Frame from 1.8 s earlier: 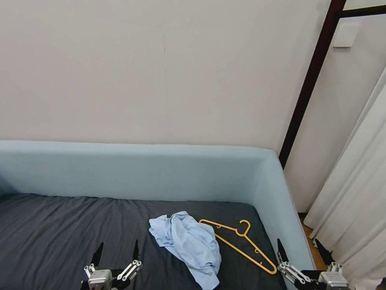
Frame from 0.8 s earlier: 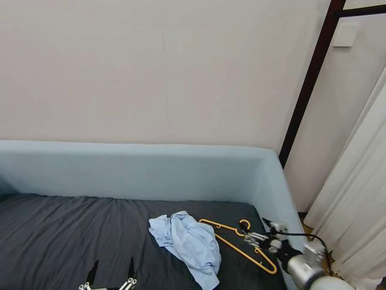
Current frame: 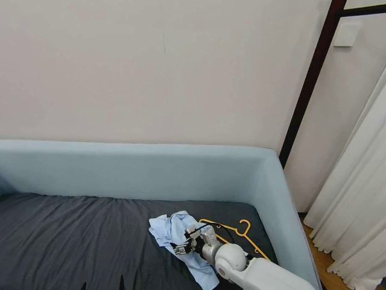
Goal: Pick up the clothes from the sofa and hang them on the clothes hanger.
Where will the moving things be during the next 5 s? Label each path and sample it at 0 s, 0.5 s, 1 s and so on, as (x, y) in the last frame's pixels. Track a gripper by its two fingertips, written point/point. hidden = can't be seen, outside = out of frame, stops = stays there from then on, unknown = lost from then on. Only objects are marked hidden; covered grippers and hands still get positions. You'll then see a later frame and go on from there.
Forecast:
light blue shirt: (189, 244) (189, 244) (189, 244) (185, 235) (179, 201) (160, 182) (169, 218) (185, 257) (190, 257) stops
robot's left gripper: (87, 286)/(121, 278) (85, 286)/(119, 276) (88, 284)/(121, 274) (88, 283)/(121, 273) (89, 278)/(121, 268) (82, 277)/(116, 265) (85, 286)/(118, 272) (88, 289)/(121, 276) (95, 280)/(126, 270) (97, 275)/(127, 265) (96, 276)/(127, 267)
robot's right gripper: (189, 231)/(173, 243) (190, 241)/(181, 249) (191, 241)/(190, 242) (191, 226)/(191, 226) (183, 166)/(183, 166) (150, 115)/(150, 115) (201, 190)/(201, 190) (231, 247)/(231, 247) (255, 247)/(248, 251) (256, 241)/(238, 248) (251, 232)/(233, 229)

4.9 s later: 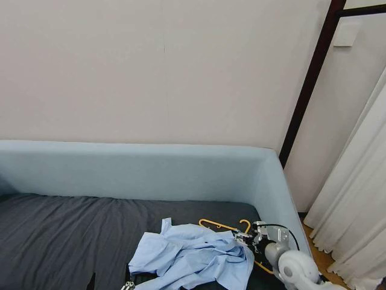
light blue shirt: (191, 257) (191, 257) (191, 257) (191, 257) (191, 257) (190, 257) (190, 257) (190, 257) (190, 253) (191, 242) (180, 205)
robot's left gripper: (96, 276)/(126, 266) (96, 275)/(126, 266) (98, 275)/(127, 266) (101, 275)/(130, 268) (117, 249)/(141, 250) (141, 250)/(160, 254) (155, 239)/(172, 243) (165, 245)/(172, 247) (167, 247)/(168, 247) (154, 217)/(154, 217) (140, 152)/(140, 152)
robot's right gripper: (252, 233)/(233, 231) (246, 233)/(230, 230) (241, 236)/(233, 235) (237, 237)/(237, 237) (240, 238)/(240, 238) (229, 233)/(228, 233) (231, 235)/(231, 235) (231, 233)/(231, 233) (231, 234)/(231, 234) (232, 217)/(232, 217) (223, 158)/(222, 158)

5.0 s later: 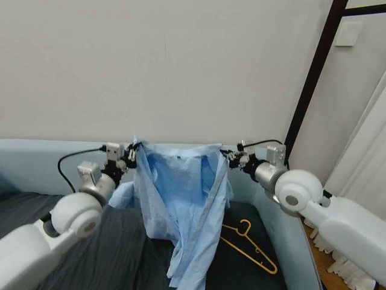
light blue shirt: (180, 205) (175, 185) (174, 183) (168, 202) (168, 226) (172, 240) (176, 244) stops
robot's left gripper: (140, 152)/(140, 152) (127, 105)/(127, 105) (116, 122)/(116, 122) (99, 95)/(100, 95) (119, 154)/(119, 154) (137, 178)/(137, 178) (147, 190)/(147, 190) (148, 194)/(148, 194) (149, 198)/(149, 198) stops
robot's right gripper: (223, 158)/(222, 158) (229, 115)/(229, 115) (226, 112)/(226, 112) (235, 109)/(235, 109) (218, 169)/(218, 169) (210, 198)/(210, 198) (215, 204)/(215, 204) (226, 215)/(218, 216) (259, 239)/(242, 242) (255, 235)/(241, 237) (251, 242)/(247, 243)

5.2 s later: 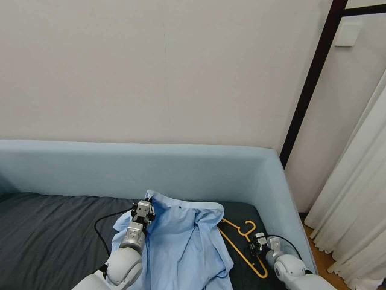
light blue shirt: (174, 246) (174, 246) (173, 246) (173, 246) (173, 248) (171, 249) (170, 250) (168, 250) (169, 245) (169, 241) (168, 241)
orange clothes hanger: (241, 242) (237, 227) (234, 212) (226, 211) (207, 225) (189, 227) (179, 224) (174, 219) (177, 211) (180, 203) (176, 203)
robot's left gripper: (150, 197)/(150, 197) (150, 198)/(150, 198) (148, 200)/(149, 200) (145, 196)/(145, 196) (148, 201)/(148, 201) (153, 211)/(154, 211) (163, 209)/(163, 209) (165, 221)/(165, 221) (160, 232)/(161, 233) (149, 228)/(164, 238) (141, 176)/(159, 196)
robot's right gripper: (250, 243)/(249, 243) (253, 234)/(253, 235) (251, 203)/(250, 203) (245, 212)/(244, 213) (225, 231)/(224, 232) (211, 226)/(210, 227) (197, 218)/(197, 219) (189, 215)/(189, 216) (192, 207)/(191, 208) (197, 198)/(196, 199) (196, 199)/(195, 200)

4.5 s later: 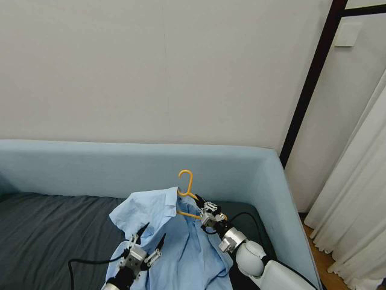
orange clothes hanger: (180, 203) (176, 203) (173, 204) (175, 203) (176, 204) (174, 207) (171, 208) (169, 207) (169, 201) (169, 200) (166, 205)
robot's left gripper: (149, 228)/(164, 238) (141, 176)/(159, 196) (139, 178)/(146, 198) (152, 178)/(155, 197) (163, 191)/(164, 206) (166, 199)/(167, 203) (162, 202)/(162, 203) (159, 200)/(159, 202) (160, 193)/(160, 195) (160, 195)/(160, 196) (156, 199)/(156, 201)
robot's right gripper: (197, 198)/(196, 199) (196, 199)/(195, 200) (189, 197)/(188, 198) (193, 196)/(193, 197) (194, 197)/(194, 198) (193, 199)/(192, 200) (190, 201)/(190, 202) (197, 198)/(190, 207) (221, 227)/(202, 238) (218, 218)/(202, 222) (218, 222)/(205, 225)

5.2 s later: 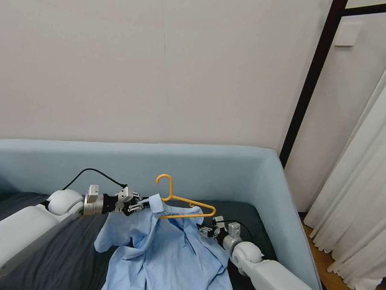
light blue shirt: (164, 245) (164, 246) (163, 246) (164, 247) (164, 248) (164, 246) (163, 244) (162, 242) (164, 241) (173, 230) (180, 217)
orange clothes hanger: (164, 207) (163, 208) (162, 210) (161, 211) (160, 216) (155, 213) (150, 211) (145, 207) (159, 206) (175, 179) (183, 158)
robot's left gripper: (154, 202)/(155, 203) (153, 203)/(154, 205) (152, 205)/(153, 206) (151, 206)/(152, 208) (150, 210)/(151, 212) (147, 207)/(147, 209) (142, 205)/(142, 207) (134, 198)/(134, 200) (147, 203)/(147, 205) (163, 174)/(164, 175) (166, 154)/(167, 155)
robot's right gripper: (212, 222)/(199, 224) (206, 223)/(201, 224) (200, 224)/(200, 224) (206, 219)/(206, 219) (206, 210)/(206, 210) (209, 200)/(209, 200) (212, 194)/(212, 194) (215, 191)/(215, 191) (203, 186)/(203, 186) (199, 191)/(199, 191) (204, 194)/(204, 194)

